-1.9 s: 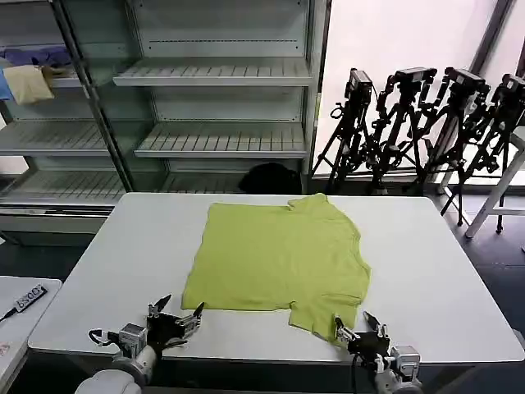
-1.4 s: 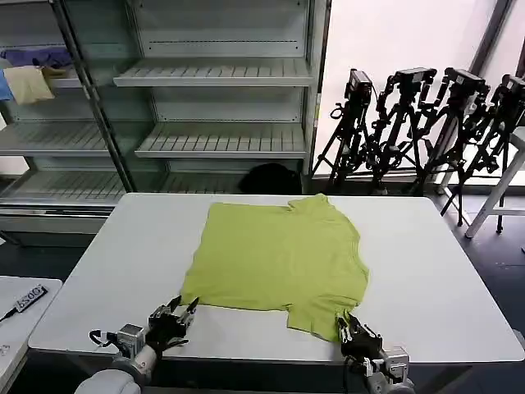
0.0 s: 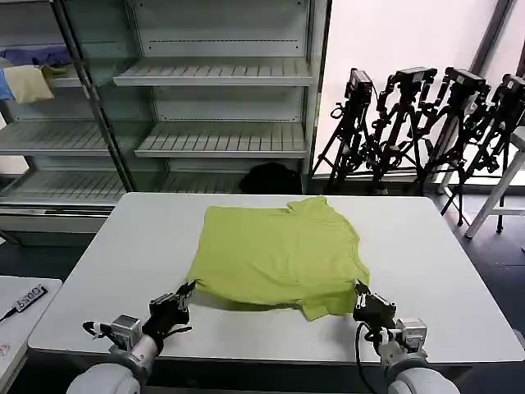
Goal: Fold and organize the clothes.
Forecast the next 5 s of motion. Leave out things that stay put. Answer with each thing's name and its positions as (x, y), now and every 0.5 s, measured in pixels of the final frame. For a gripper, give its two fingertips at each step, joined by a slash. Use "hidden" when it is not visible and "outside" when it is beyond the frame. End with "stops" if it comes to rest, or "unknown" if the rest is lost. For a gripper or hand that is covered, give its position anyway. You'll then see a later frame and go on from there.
lime green T-shirt: (281, 256) (281, 246) (280, 242) (280, 242) (280, 242) (280, 242) (280, 242) (280, 242) (277, 245) (266, 259) (258, 276)
robot's left gripper: (194, 280)/(194, 280) (198, 257)/(198, 257) (198, 249)/(198, 249) (186, 246)/(212, 251) (178, 246)/(204, 252) (184, 255)/(210, 260) (186, 259)/(205, 263) (197, 267)/(197, 267) (196, 271)/(196, 271) (180, 288)/(180, 288) (166, 305)/(166, 305)
robot's right gripper: (353, 267)/(353, 267) (346, 245)/(346, 245) (336, 234)/(342, 234) (328, 230)/(354, 228) (340, 245)/(368, 243) (352, 259)/(377, 257) (364, 267)/(364, 267) (363, 267)/(363, 267) (360, 270)/(360, 270) (351, 288)/(351, 288) (350, 309)/(350, 309)

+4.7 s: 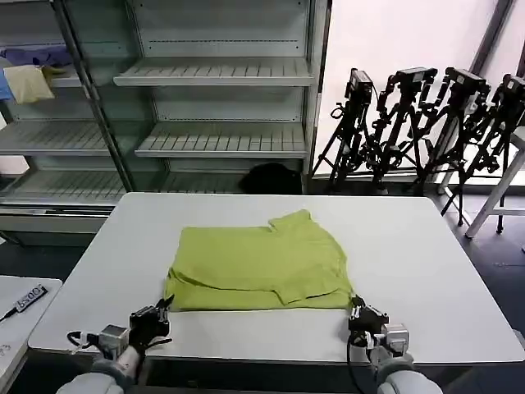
lime green T-shirt: (260, 267) (257, 282) (256, 283) (256, 283) (256, 283) (256, 283) (256, 283) (256, 283) (256, 283) (256, 281) (255, 279)
robot's left gripper: (172, 296)/(172, 296) (165, 310)/(165, 310) (145, 308)/(176, 314) (134, 296)/(166, 300) (150, 248)/(179, 253) (171, 224)/(195, 230) (166, 228)/(190, 234) (171, 233)/(193, 239) (179, 238)/(192, 241) (188, 241)/(188, 241) (186, 238)/(186, 238)
robot's right gripper: (351, 297)/(351, 297) (336, 315)/(365, 311) (337, 309)/(368, 305) (336, 286)/(367, 282) (314, 241)/(342, 237) (301, 221)/(325, 217) (294, 220)/(317, 216) (294, 222)/(317, 218) (303, 225)/(306, 225) stops

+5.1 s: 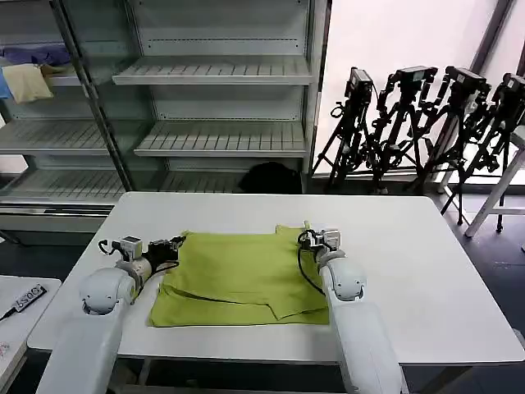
lime green T-shirt: (255, 278) (255, 279) (253, 286) (253, 290) (253, 293) stops
robot's left gripper: (185, 236)/(185, 236) (184, 235)/(184, 235) (183, 249)/(183, 249) (179, 259)/(179, 259) (179, 265)/(179, 265) (168, 266)/(192, 274) (166, 264)/(191, 273) (156, 259)/(184, 265) (152, 276)/(180, 279) (175, 287)/(176, 287) (182, 290)/(182, 290)
robot's right gripper: (305, 225)/(305, 225) (306, 224)/(306, 224) (312, 240)/(312, 240) (315, 255)/(315, 255) (320, 262)/(320, 262) (308, 273)/(336, 266) (321, 276)/(349, 268) (325, 261)/(354, 255) (333, 233)/(364, 231) (338, 226)/(369, 226) (343, 224)/(374, 224)

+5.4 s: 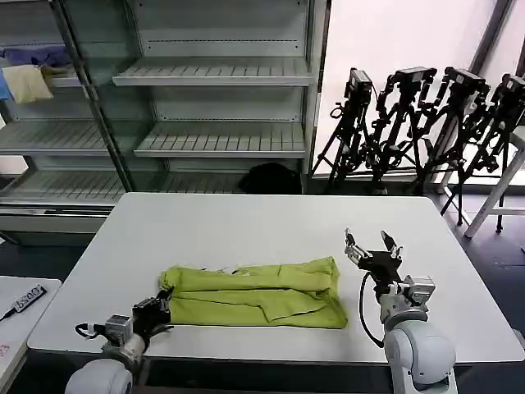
lime green T-shirt: (253, 295) (205, 291) (202, 289) (211, 287) (214, 289) stops
robot's left gripper: (173, 287)/(173, 287) (115, 261)/(115, 261) (134, 249)/(134, 249) (209, 254)/(209, 254) (235, 268)/(235, 268) (234, 270)/(260, 286) (249, 280)/(275, 296) (260, 286)/(286, 301) (228, 255)/(256, 265) (161, 262)/(189, 265) (155, 278)/(183, 280)
robot's right gripper: (349, 226)/(379, 226) (355, 230)/(385, 231) (355, 234)/(385, 235) (354, 236)/(384, 236) (346, 239)/(376, 238) stops

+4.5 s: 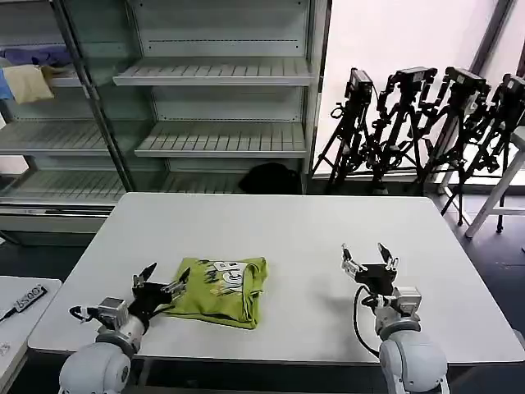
lime green T-shirt: (215, 291) (215, 291) (215, 291) (217, 291) (211, 291) (197, 284) (183, 274) (168, 264) (211, 273) (216, 274) (217, 276)
robot's left gripper: (161, 262)/(189, 265) (155, 278)/(183, 280) (163, 283)/(190, 284) (182, 288)/(183, 288) (179, 284)/(179, 284) (137, 266)/(137, 266) (80, 230)/(80, 230) (186, 249)/(186, 249) (236, 259)/(260, 278) (243, 254)/(268, 269) (198, 221)/(229, 231)
robot's right gripper: (345, 241)/(375, 239) (345, 241)/(375, 240) (346, 242)/(376, 240) (346, 242)/(376, 240) (346, 241)/(376, 240) (350, 243)/(380, 242) (351, 245)/(382, 243) (357, 252)/(388, 251) (350, 253)/(380, 252) (317, 259)/(345, 257) (267, 268)/(293, 267)

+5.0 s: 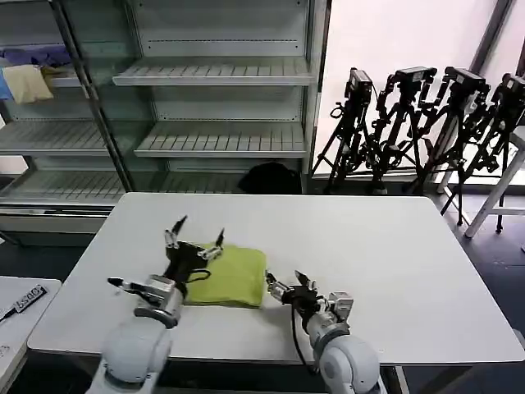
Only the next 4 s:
lime green T-shirt: (217, 276) (217, 275) (217, 275) (224, 275) (256, 275) (270, 275) (281, 276) stops
robot's left gripper: (198, 221)/(229, 231) (149, 221)/(184, 227) (136, 235)/(171, 238) (132, 240)/(167, 243) (137, 242)/(170, 244) (137, 247)/(170, 249) (144, 245)/(176, 247) (151, 246)/(182, 248) (150, 248)/(181, 250)
robot's right gripper: (267, 268)/(293, 267) (245, 272)/(270, 274) (253, 271)/(253, 271) (260, 269)/(260, 269) (291, 269)/(291, 269) (304, 266)/(329, 269) (339, 260)/(367, 259) (393, 249)/(425, 245) (396, 250)/(428, 246)

